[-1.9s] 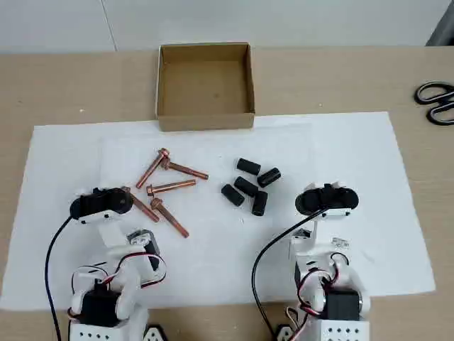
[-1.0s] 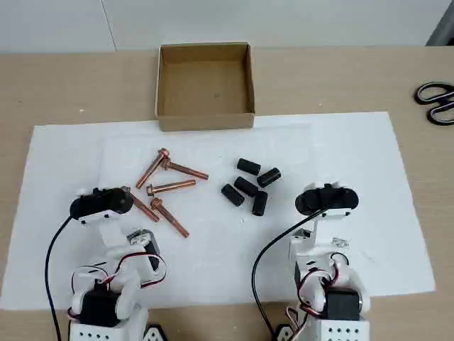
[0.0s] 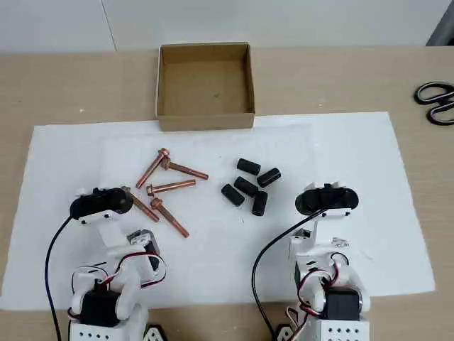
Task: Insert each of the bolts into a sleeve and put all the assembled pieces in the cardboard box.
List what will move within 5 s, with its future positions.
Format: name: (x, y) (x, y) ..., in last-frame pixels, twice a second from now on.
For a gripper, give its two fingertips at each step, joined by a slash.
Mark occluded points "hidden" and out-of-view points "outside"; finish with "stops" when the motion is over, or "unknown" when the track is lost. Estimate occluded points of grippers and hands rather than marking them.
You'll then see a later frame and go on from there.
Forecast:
left gripper: (136, 239)/(142, 238) (136, 239)/(142, 238) (136, 226)/(142, 225) (134, 214)/(140, 214) (118, 210)/(124, 209) (98, 198)/(104, 198) (92, 193)/(97, 192) (107, 201)/(113, 202) stops
right gripper: (310, 237)/(304, 237) (310, 237)/(304, 237) (310, 237)/(304, 237) (308, 237)/(303, 237) (312, 224)/(306, 224) (328, 216)/(323, 216) (334, 214)/(328, 214) (314, 207)/(309, 209) (290, 204)/(280, 207) (273, 196)/(257, 196) (268, 203)/(249, 200)

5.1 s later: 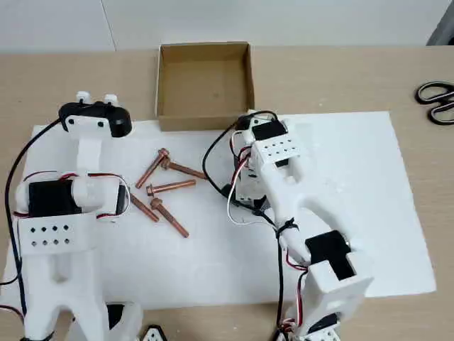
black sleeve: (260, 203) (260, 203) (259, 203) (258, 203) (261, 204) (263, 207) (266, 213) (267, 203) (269, 199) (291, 197) (309, 197)
left gripper: (106, 203)/(111, 204) (106, 204)/(112, 205) (107, 205)/(113, 206) (107, 205)/(113, 206) (107, 205)/(113, 206) (107, 205)/(113, 206) (106, 204)/(112, 204) (102, 195)/(107, 194) (106, 182)/(112, 181) (115, 164)/(121, 165) (135, 158)/(148, 164)
right gripper: (268, 205)/(248, 202) (269, 203)/(248, 200) (270, 200)/(249, 197) (267, 202)/(249, 199) (270, 201)/(254, 200) (271, 203)/(256, 203) (273, 208)/(258, 209) (275, 199)/(259, 199) (277, 195)/(261, 195) (298, 194)/(283, 193) (317, 194)/(302, 193)

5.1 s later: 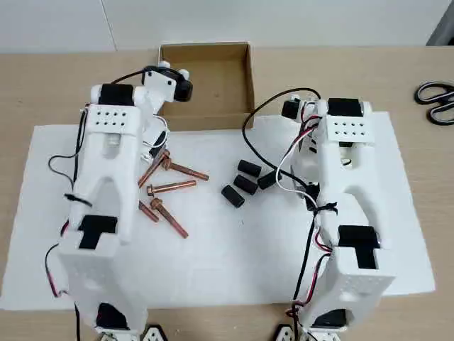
copper bolt: (152, 168) (152, 168) (152, 168) (149, 165) (150, 165) hidden (145, 151) (132, 146) (125, 154) (143, 164) (179, 180)
black sleeve: (312, 198) (317, 202) (320, 207) (321, 208) (321, 208) (321, 208) (328, 202) hidden (291, 205) (260, 218) (233, 218)
left gripper: (140, 158)/(154, 164) (140, 156)/(159, 165) (142, 157)/(160, 166) (145, 160)/(155, 165) (146, 161)/(154, 165) (144, 151)/(152, 155) (141, 146)/(151, 149) (127, 140)/(138, 142) (113, 143)/(128, 139) (126, 151)/(141, 143) (161, 170)/(177, 163)
right gripper: (320, 195)/(305, 193) (325, 199)/(310, 197) (328, 204)/(313, 202) (328, 205)/(314, 203) (328, 205)/(314, 203) (328, 205)/(314, 203) (336, 200)/(319, 200) (332, 199)/(314, 202) (299, 197)/(278, 205) (268, 207)/(247, 217) (240, 208)/(221, 217)

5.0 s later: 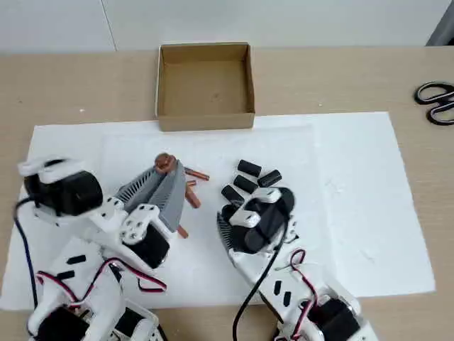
copper bolt: (179, 180) (197, 200) (199, 201) (200, 202) (203, 208) (206, 224) (208, 226) (210, 226) (219, 228) (256, 213) (278, 205)
black sleeve: (233, 218) (215, 223) (214, 225) (214, 226) (213, 227) (211, 229) (211, 228) (211, 226) (219, 225) (256, 210) (277, 202)
left gripper: (161, 170)/(177, 163) (181, 188)/(198, 184) (182, 188)/(199, 185) (186, 189)/(202, 185) (191, 197)/(207, 195) (197, 217)/(214, 219) (198, 218)/(217, 222) (196, 215)/(224, 227) (181, 203)/(210, 215) (136, 187)/(151, 191) (106, 168)/(113, 167)
right gripper: (240, 208)/(221, 217) (220, 211)/(202, 226) (219, 214)/(201, 229) (219, 214)/(202, 230) (218, 214)/(202, 231) (216, 215)/(200, 232) (216, 215)/(200, 231) (217, 214)/(200, 229) (225, 212)/(208, 226) (263, 200)/(245, 208) (290, 194)/(271, 198)

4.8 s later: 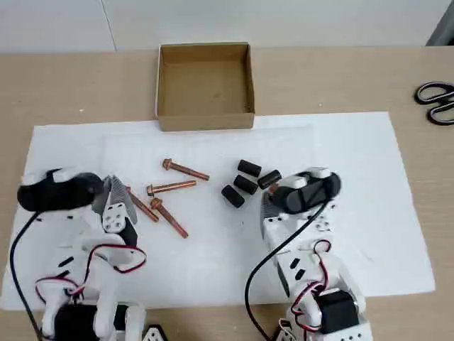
copper bolt: (278, 205) hidden (287, 189) (258, 152) hidden hidden hidden (238, 104) hidden hidden hidden
black sleeve: (277, 202) hidden (287, 185) (259, 148) hidden hidden hidden (238, 104) hidden hidden hidden
left gripper: (109, 178)/(116, 177) (102, 154)/(109, 152) (109, 168)/(115, 166) (109, 168)/(115, 166) (110, 171)/(116, 169) (111, 173)/(117, 170) (111, 173)/(117, 170) (111, 173)/(117, 170) (111, 175)/(117, 172) (111, 176)/(118, 173) (116, 195)/(122, 192)
right gripper: (286, 193)/(267, 197) (297, 197)/(277, 201) (296, 183)/(277, 186) (267, 147)/(251, 147) (253, 118)/(238, 118) (242, 102)/(228, 102) (244, 111)/(228, 110) (248, 94)/(228, 93) (250, 103)/(230, 104) (253, 112)/(232, 114) (257, 142)/(239, 153)

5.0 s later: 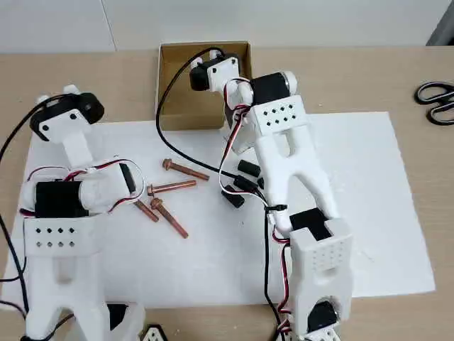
black sleeve: (249, 168) hidden hidden hidden hidden hidden (248, 168) (267, 152) (299, 148) (335, 195) hidden
left gripper: (116, 195)/(122, 192) (116, 197)/(122, 194) (116, 198)/(122, 197) (116, 200)/(122, 199) (116, 200)/(122, 199) (116, 200)/(122, 199) (116, 200)/(122, 199) (114, 195)/(120, 192) (113, 193)/(120, 190) (106, 204)/(113, 200) (117, 196)/(126, 191)
right gripper: (257, 142)/(239, 153) (256, 148)/(240, 161) (255, 153)/(240, 169) (254, 159)/(241, 177) (253, 160)/(242, 176) (253, 161)/(243, 175) (252, 161)/(244, 174) (270, 144)/(264, 158) (302, 141)/(296, 156) (338, 187)/(332, 202) (350, 209)/(343, 223)

